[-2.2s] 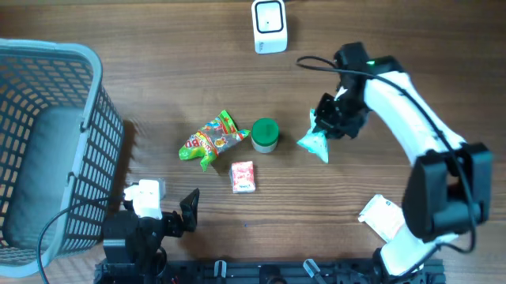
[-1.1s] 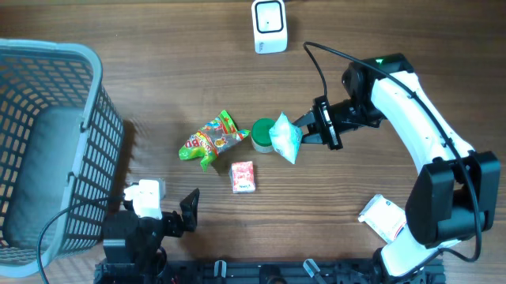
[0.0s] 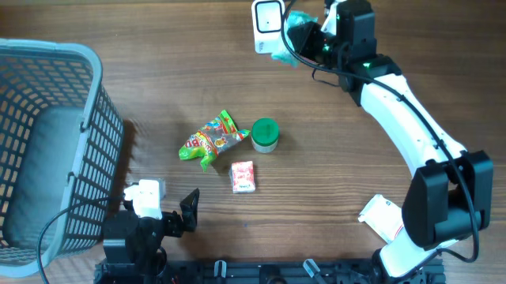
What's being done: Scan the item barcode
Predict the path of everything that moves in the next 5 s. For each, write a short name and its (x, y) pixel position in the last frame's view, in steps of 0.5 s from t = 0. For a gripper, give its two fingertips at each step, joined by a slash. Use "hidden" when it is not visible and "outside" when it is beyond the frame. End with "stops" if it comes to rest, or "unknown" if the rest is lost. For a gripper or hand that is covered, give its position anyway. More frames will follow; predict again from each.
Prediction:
teal packet: (293, 37) (272, 7) (301, 18) (477, 80) (495, 133) stops
jar with green lid: (265, 135) (265, 135) (265, 135) (265, 135) (265, 135) (265, 135) (272, 142) (282, 143) (288, 142) (285, 140) (277, 134)
robot's right gripper: (291, 30)/(295, 32) outside (284, 8)/(287, 12) outside (432, 35)/(463, 66) (243, 112)/(279, 116) (259, 138)/(281, 139) (268, 132)/(297, 105) (274, 119)/(283, 153) (274, 134)/(295, 145) (255, 123)/(294, 123)

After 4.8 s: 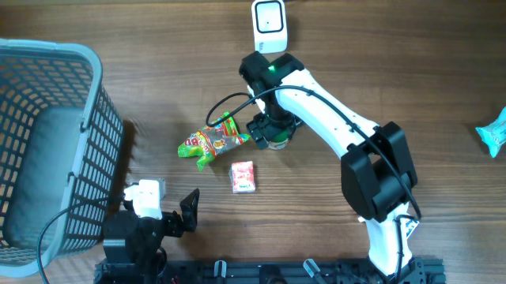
jar with green lid: (277, 133) (276, 134) (274, 136) (268, 138) (259, 135) (259, 87) hidden hidden hidden (467, 114) (470, 112)
robot's right gripper: (264, 144)/(296, 125) (261, 116)/(289, 140) (263, 128)/(287, 152) (250, 139)/(271, 148) (250, 160)/(271, 172) (241, 86)/(258, 92) (268, 0)/(291, 3) (289, 6)/(313, 6) (446, 92)/(466, 108) (454, 76)/(491, 110) (401, 180)/(404, 186)

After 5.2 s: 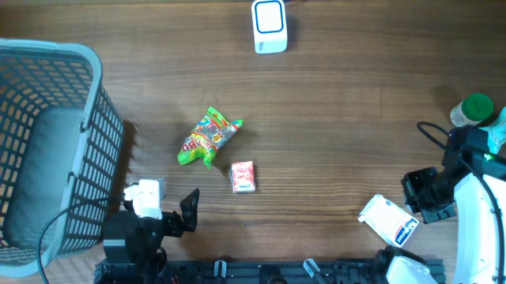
white and blue packet: (388, 220) (388, 220) (380, 201) (362, 169) (338, 142) (339, 143) (339, 144) (339, 151) (336, 155) (321, 159) (301, 149)
robot's right gripper: (407, 204)/(407, 205) (408, 228)/(408, 229) (399, 226)/(399, 226) (356, 153)/(356, 153) (326, 119)/(346, 135) (329, 115)/(362, 130) (326, 125)/(358, 137) (325, 134)/(348, 138) (339, 135)/(358, 165) (329, 136)/(348, 154) (304, 173)/(310, 186)

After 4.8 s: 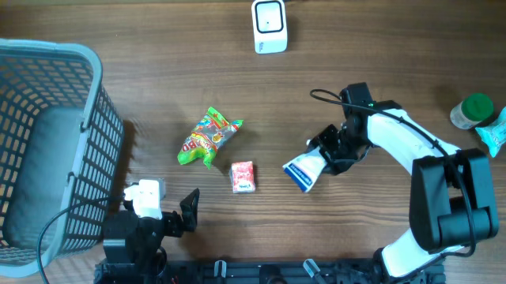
white and blue packet: (307, 167) (295, 129) (283, 90) (283, 41) (266, 10) (267, 4) (356, 28) (425, 50) (432, 54) stops
green Haribo candy bag: (209, 137) (209, 137) (209, 137) (209, 137) (209, 137) (209, 137) (209, 137) (209, 137) (209, 137) (220, 142) (254, 151)
robot's right gripper: (306, 155)/(318, 171) (309, 178)/(310, 189) (290, 97)/(291, 104) (289, 31)/(294, 40) outside outside outside (484, 1)/(495, 33) (217, 120)/(250, 141) (215, 132)/(216, 132) (272, 141)/(272, 143)

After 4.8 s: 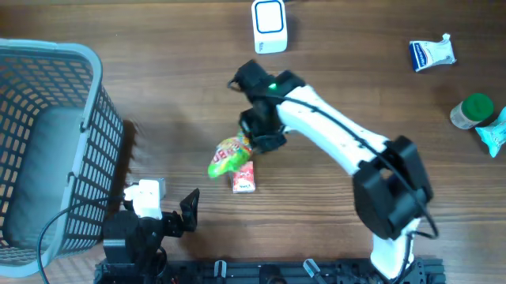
green Haribo candy bag: (238, 150) (279, 151) (279, 151) (279, 151) (265, 146) (238, 141) (226, 162) (252, 74) hidden hidden hidden
robot's right gripper: (251, 145)/(251, 146) (278, 118)/(295, 151) (291, 127)/(338, 118) (306, 163)/(326, 129) (290, 163)/(293, 130) (247, 127)/(248, 127) (204, 178)/(204, 178) (252, 83)/(253, 82) outside (263, 1)/(263, 1) outside

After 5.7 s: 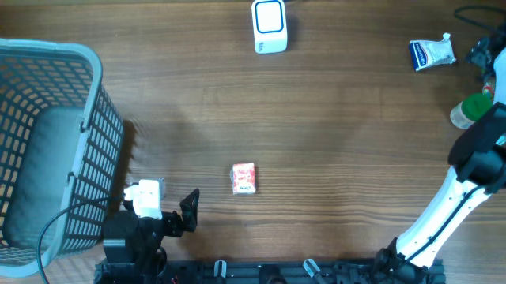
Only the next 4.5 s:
small red tissue pack: (244, 178) (244, 178) (244, 178) (257, 175) (259, 166) (261, 156) (255, 159) (249, 162) (277, 39) (281, 11)
robot's right gripper: (484, 56)/outside (259, 120)/(292, 129) (238, 180)/(254, 178) (261, 161)/(273, 175) (262, 139)/(294, 152) (259, 150)/(278, 151) (267, 170)/(268, 170) (258, 165)/(259, 166) (281, 32)/(283, 32) (278, 2)/(280, 2)

